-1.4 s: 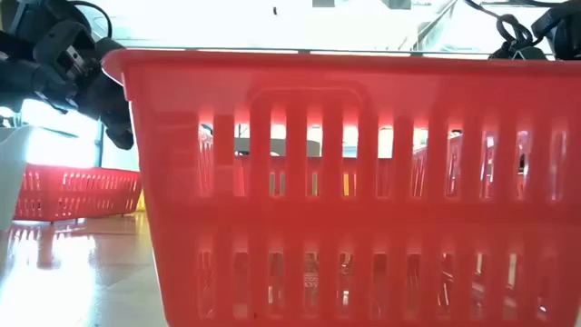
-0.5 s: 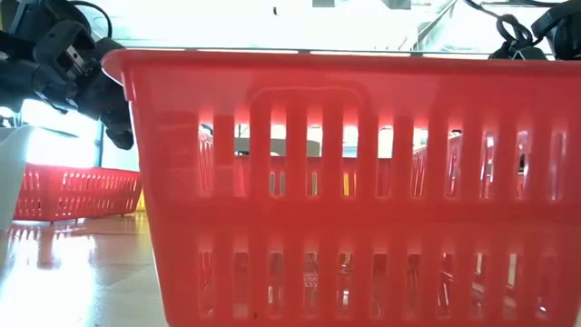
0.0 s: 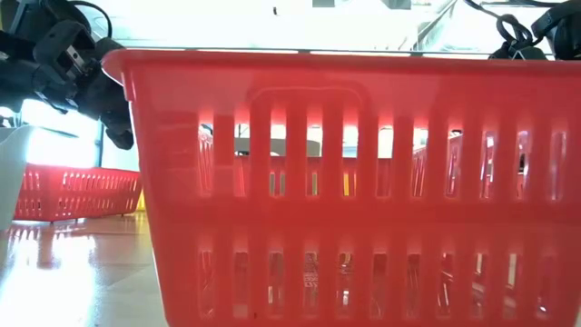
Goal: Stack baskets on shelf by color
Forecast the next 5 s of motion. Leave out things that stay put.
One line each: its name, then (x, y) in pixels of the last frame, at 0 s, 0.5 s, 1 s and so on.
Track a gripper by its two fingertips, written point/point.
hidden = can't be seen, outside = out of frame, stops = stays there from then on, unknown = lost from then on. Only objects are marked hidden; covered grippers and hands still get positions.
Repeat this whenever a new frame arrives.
robot's right gripper: (446, 121)/(444, 127) (446, 121)/(444, 128) (446, 121)/(444, 127) (446, 121)/(444, 128) (445, 117)/(443, 124) (439, 97)/(438, 105) (437, 50)/(436, 62) (432, 76)/(435, 83) (441, 139)/(446, 140) (440, 175)/(447, 173) (446, 197)/(454, 192)

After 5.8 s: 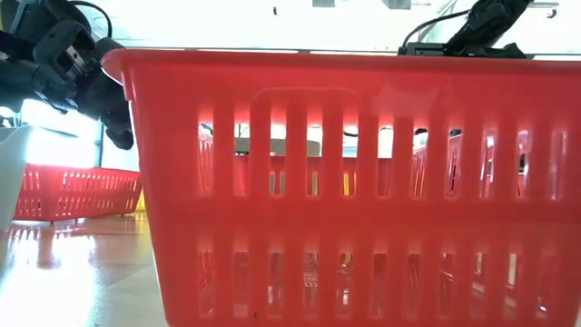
gray plastic basket: hidden hidden hidden hidden (374, 80) (371, 123) (368, 150) (368, 153) (368, 157) stops
robot's left gripper: (170, 117)/(167, 109) (170, 117)/(167, 109) (170, 117)/(167, 109) (170, 117)/(167, 109) (170, 117)/(167, 110) (170, 117)/(167, 110) (170, 117)/(167, 109) (170, 117)/(167, 109) (170, 117)/(167, 109) (170, 117)/(167, 109) (167, 133)/(164, 124)
robot's right gripper: (452, 195)/(452, 195) (453, 178)/(453, 178) (439, 115)/(439, 115) (401, 55)/(401, 55) (361, 79)/(361, 79) (356, 133)/(356, 133) (361, 161)/(361, 161) (359, 163)/(359, 163) (357, 166)/(357, 166) (357, 163)/(356, 161) (355, 153)/(354, 151)

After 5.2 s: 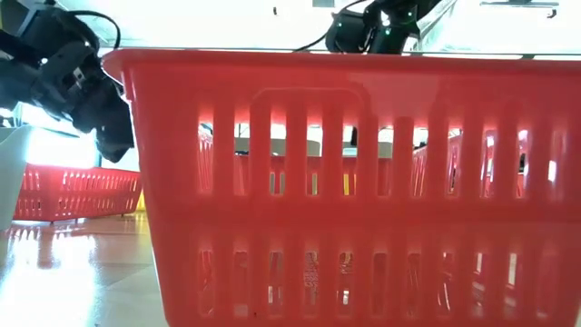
robot's left gripper: (164, 142)/(161, 130) (153, 128)/(148, 116) (144, 92)/(144, 76) (131, 72)/(134, 55) (77, 109)/(89, 102) (65, 125)/(78, 124) (48, 145)/(62, 146) (40, 162)/(53, 169) (35, 182)/(48, 191) (38, 186)/(41, 188) (75, 177)/(75, 177)
robot's right gripper: (352, 145)/(352, 143) (350, 130)/(351, 128) (352, 125)/(353, 124) (357, 126)/(357, 126) (354, 123)/(353, 122) stops

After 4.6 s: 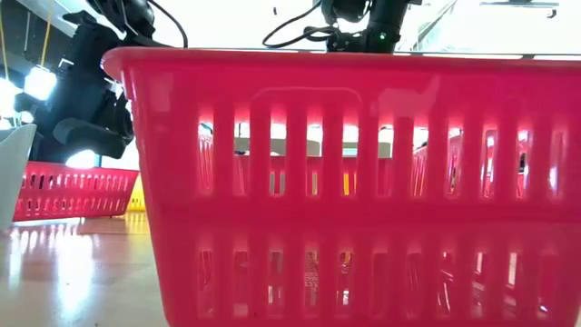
red slotted basket: (66, 191) (83, 189) (100, 182) (120, 168) (153, 146) (187, 124) (228, 100) (266, 77) (283, 64) (290, 60) (291, 61)
robot's left gripper: (41, 186)/(42, 187) (84, 173)/(84, 173) (105, 160)/(105, 160) (121, 144)/(122, 144) (131, 132)/(132, 133) (169, 105)/(169, 105) (206, 75)/(206, 75) (248, 58)/(248, 57) (263, 47)/(263, 47) (267, 44)/(267, 44) (267, 44)/(268, 43)
robot's right gripper: (355, 121)/(353, 121) (355, 121)/(353, 121) (355, 121)/(353, 121) (354, 120)/(352, 119) (353, 117)/(351, 115) (342, 106)/(339, 105) (330, 81)/(325, 80) (292, 36)/(286, 33) (279, 35)/(276, 31) (285, 70)/(285, 62) (286, 65)/(286, 65)

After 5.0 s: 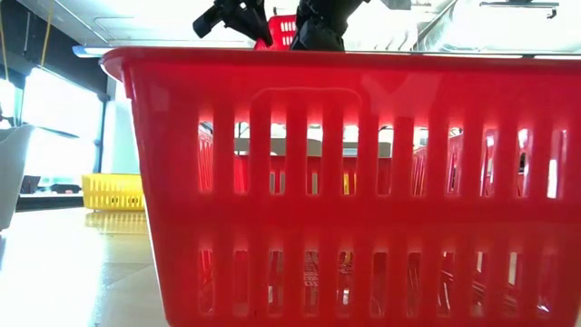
red slotted basket: (291, 61) (290, 67) (291, 68) hidden hidden hidden (248, 99) (237, 97) (237, 117) (239, 148) (241, 168)
robot's left gripper: (267, 44)/(268, 43) (265, 46)/(274, 41) (265, 45)/(274, 39) (248, 26)/(254, 19) (213, 36)/(217, 30) (188, 72)/(193, 67) (173, 87)/(178, 82) stops
robot's right gripper: (286, 65)/(286, 65) (286, 66)/(286, 66) (287, 68)/(288, 68) (285, 68)/(285, 68) (260, 68)/(260, 68) (245, 88)/(245, 88) (234, 102)/(234, 102) (233, 83)/(233, 83) (220, 133)/(220, 133) (219, 155)/(219, 155) (220, 155)/(220, 155)

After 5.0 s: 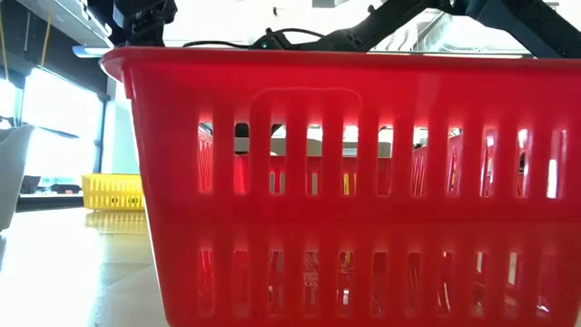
yellow slotted basket: (123, 193) (123, 193) (123, 193) (123, 193) (123, 193) (123, 193) (123, 193) (122, 193) (118, 188) (128, 153) (139, 117)
robot's left gripper: (173, 87)/(178, 82) (173, 87)/(178, 82) (173, 87)/(178, 82) (171, 88)/(174, 83) (163, 99)/(167, 94) (147, 139)/(152, 139) (137, 166)/(141, 171) (129, 183)/(132, 190) (128, 184)/(129, 184) (122, 161)/(122, 161) (139, 94)/(139, 94)
robot's right gripper: (220, 155)/(220, 155) (219, 155)/(222, 153) (219, 143)/(223, 141) (238, 113)/(241, 113) (270, 57)/(272, 59) (290, 43)/(292, 44) (292, 45)/(293, 47) (296, 49)/(298, 50) (320, 24)/(322, 27) (322, 9)/(326, 12) (323, 9)/(326, 13)

